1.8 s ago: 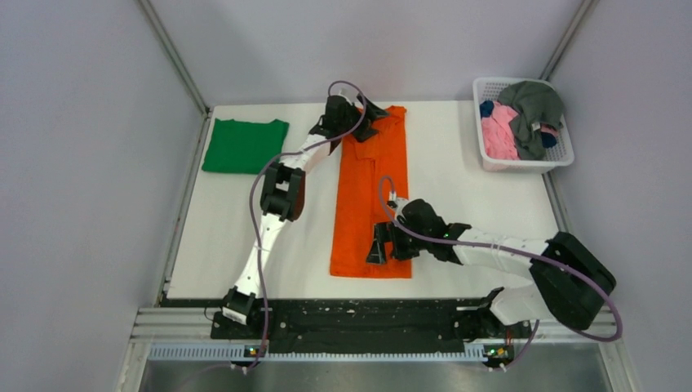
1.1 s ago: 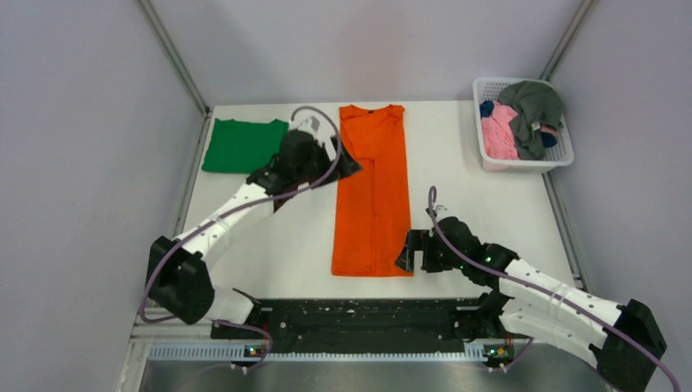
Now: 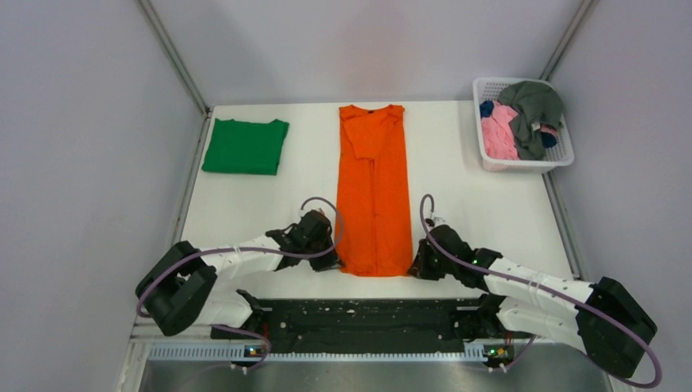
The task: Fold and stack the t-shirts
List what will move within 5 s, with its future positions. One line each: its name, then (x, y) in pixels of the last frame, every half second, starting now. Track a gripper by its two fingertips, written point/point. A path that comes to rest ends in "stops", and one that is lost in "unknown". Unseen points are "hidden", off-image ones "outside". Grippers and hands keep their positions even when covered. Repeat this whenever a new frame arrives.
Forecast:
orange t-shirt: (373, 194) (374, 204) (374, 188) (374, 175) (374, 173) (374, 173) (374, 173) (374, 174) (372, 192) (368, 199) (366, 189)
robot's left gripper: (343, 266)/(343, 266) (346, 286)/(346, 286) (348, 226)/(348, 226) (346, 187)/(346, 186) (343, 181)/(346, 179) (325, 202)/(348, 188) (337, 224)/(347, 218) (344, 225)/(344, 225) (342, 249)/(342, 249) (335, 240)/(335, 240) (328, 174)/(328, 174)
robot's right gripper: (409, 271)/(409, 271) (406, 281)/(407, 281) (404, 233)/(404, 233) (406, 189)/(407, 189) (403, 180)/(405, 180) (401, 187)/(425, 194) (404, 211)/(423, 218) (405, 217)/(415, 222) (407, 244)/(407, 244) (408, 234)/(408, 234) (402, 181)/(403, 181)

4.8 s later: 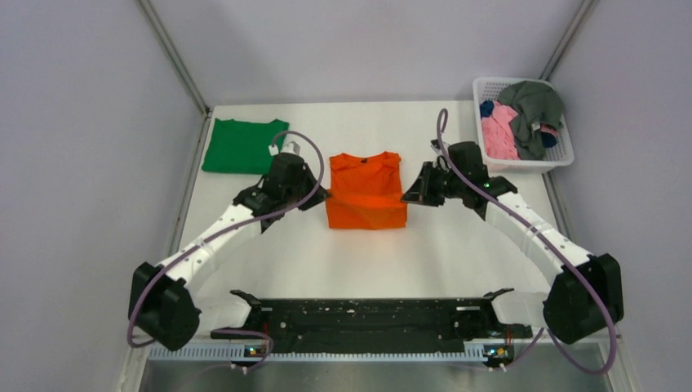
orange t-shirt: (367, 192) (366, 185) (365, 181) (367, 181) (362, 180) (329, 166) (287, 146) (274, 137) (268, 134) (263, 139) (259, 145)
robot's left gripper: (329, 195)/(329, 195) (329, 156)/(329, 156) (326, 152)/(348, 140) (326, 179)/(348, 170) (345, 176)/(346, 176) (313, 162)/(313, 162) (268, 131)/(268, 131) (257, 112)/(258, 112) (251, 105)/(251, 105) (240, 119)/(240, 119) (207, 121)/(236, 121)
robot's right gripper: (403, 198)/(403, 199) (401, 167)/(401, 167) (397, 143)/(416, 153) (415, 179)/(439, 186) (432, 189)/(459, 196) (435, 190)/(462, 197) (435, 190)/(463, 197) (435, 193)/(462, 200) stops

